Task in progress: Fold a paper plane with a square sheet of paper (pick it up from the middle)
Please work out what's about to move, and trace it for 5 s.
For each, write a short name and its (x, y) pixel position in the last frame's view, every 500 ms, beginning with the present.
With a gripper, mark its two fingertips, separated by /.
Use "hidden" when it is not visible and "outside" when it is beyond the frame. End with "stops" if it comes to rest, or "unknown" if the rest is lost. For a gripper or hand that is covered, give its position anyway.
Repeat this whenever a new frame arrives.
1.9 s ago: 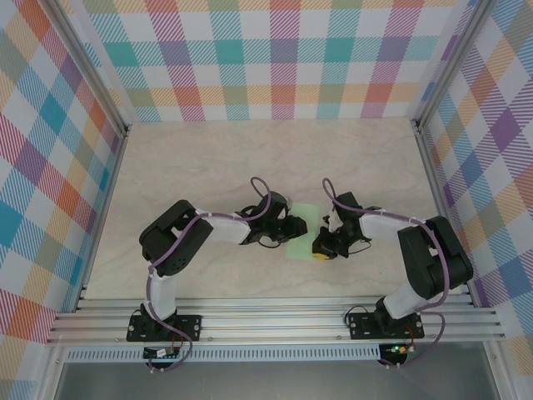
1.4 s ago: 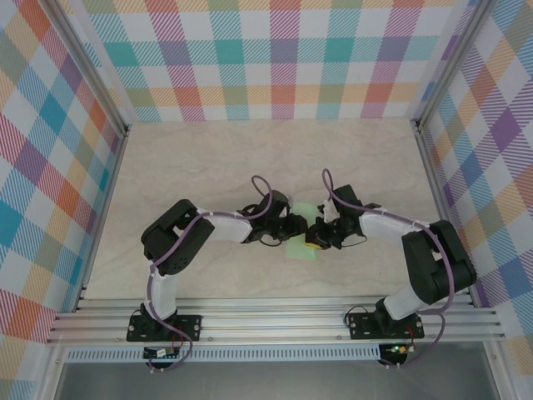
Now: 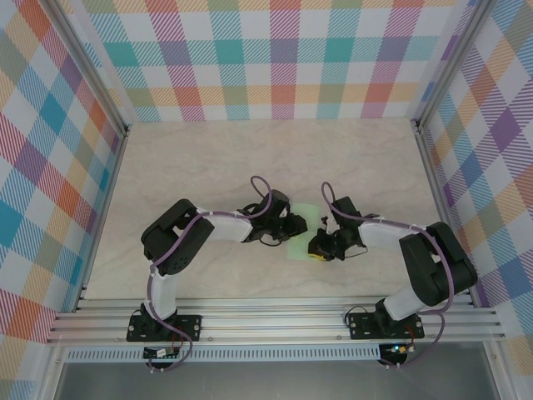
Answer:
robot's right gripper: (308, 254)/(311, 255) (316, 258)/(319, 260) (317, 245)/(320, 246) (307, 240)/(310, 242) (311, 245)/(313, 246) (311, 244)/(315, 246) (315, 239)/(322, 243) (313, 239)/(318, 243) (315, 239)/(323, 243) (314, 239)/(320, 243) (309, 238)/(314, 242)

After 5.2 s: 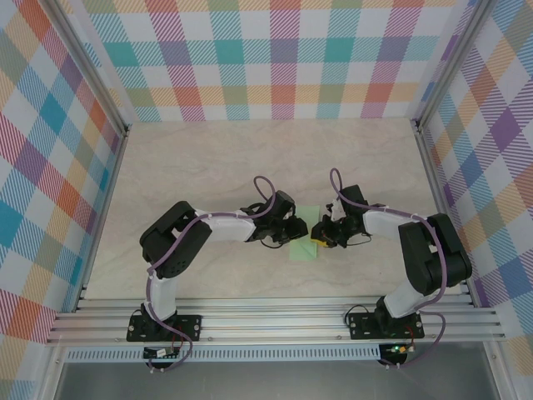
robot's left gripper: (299, 236)/(306, 233) (277, 221)/(285, 218) (224, 222)/(233, 216) (194, 229)/(206, 220) (267, 224)/(274, 221) (291, 237)/(297, 235) (289, 242)/(294, 240) (288, 243)/(294, 241) (288, 243)/(294, 242) (286, 239)/(301, 241) (300, 249)/(318, 262)
robot's right gripper: (310, 239)/(313, 241) (320, 224)/(320, 224) (321, 222)/(323, 221) (277, 241)/(288, 237) (316, 230)/(327, 235) (313, 235)/(323, 240) (311, 237)/(320, 243) (309, 238)/(318, 244) (308, 233)/(315, 238) (311, 234)/(312, 234) (310, 233)/(311, 234)

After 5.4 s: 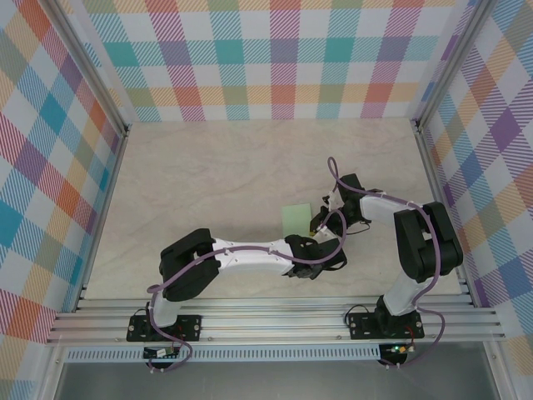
robot's left gripper: (299, 246)/(315, 261) (302, 249)/(307, 254) (301, 254)/(301, 254) (298, 249)/(298, 249) (297, 247)/(297, 247) (293, 240)/(293, 240) (288, 240)/(289, 241) stops
robot's right gripper: (309, 233)/(310, 234) (309, 233)/(310, 234) (308, 231)/(313, 233) (307, 214)/(309, 215) (302, 221)/(303, 222) stops

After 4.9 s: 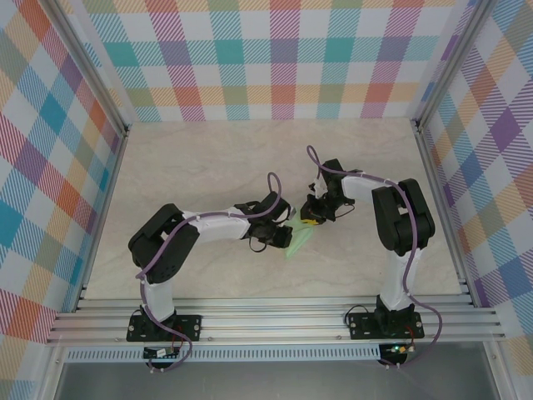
robot's right gripper: (301, 221)/(304, 222) (301, 221)/(304, 222) (302, 220)/(306, 222) (304, 232)/(305, 232) (294, 237)/(295, 238) (297, 241)/(298, 242) (299, 235)/(301, 236) (304, 232)/(305, 233) (307, 230)/(308, 231) (312, 225)/(313, 226) (294, 243)/(295, 244)

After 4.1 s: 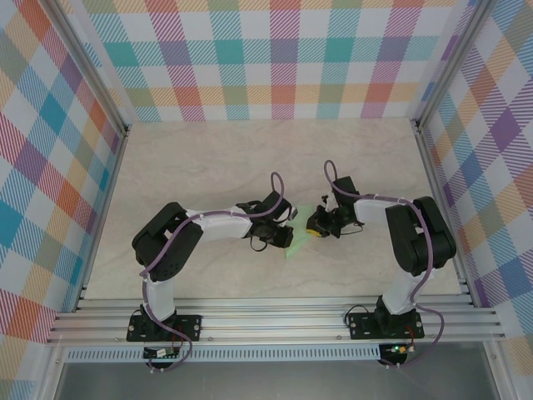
robot's right gripper: (307, 230)/(309, 231) (310, 231)/(312, 232) (293, 243)/(294, 244) (293, 246)/(294, 247) (293, 248)/(294, 249) (291, 250)/(293, 251) (289, 249)/(291, 251) (290, 251)/(291, 251) (291, 250)/(291, 250) (290, 254)/(290, 254) (286, 252)/(286, 252)

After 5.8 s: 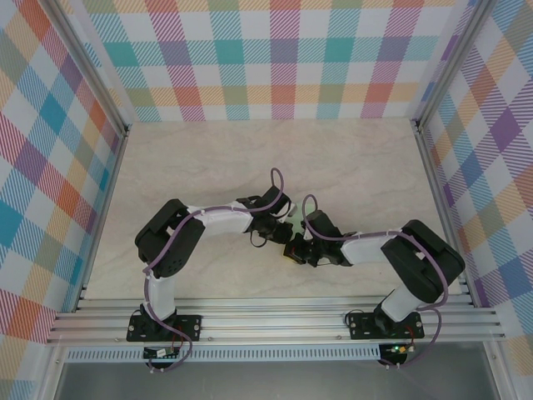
robot's left gripper: (287, 238)/(288, 239) (287, 238)/(289, 239) (287, 238)/(288, 239) (287, 238)/(288, 239) (287, 238)/(288, 239) (286, 239)/(288, 239) (286, 238)/(289, 239) (277, 220)/(289, 222) (284, 233)/(287, 234) stops
robot's right gripper: (284, 255)/(284, 255) (291, 243)/(292, 243) (291, 247)/(291, 248) (298, 239)/(298, 240) (300, 237)/(301, 237) (303, 232)/(303, 233) (306, 227)/(306, 227) (306, 227)/(307, 228) (306, 228)/(308, 229) (309, 220)/(317, 226) (305, 225)/(312, 231)

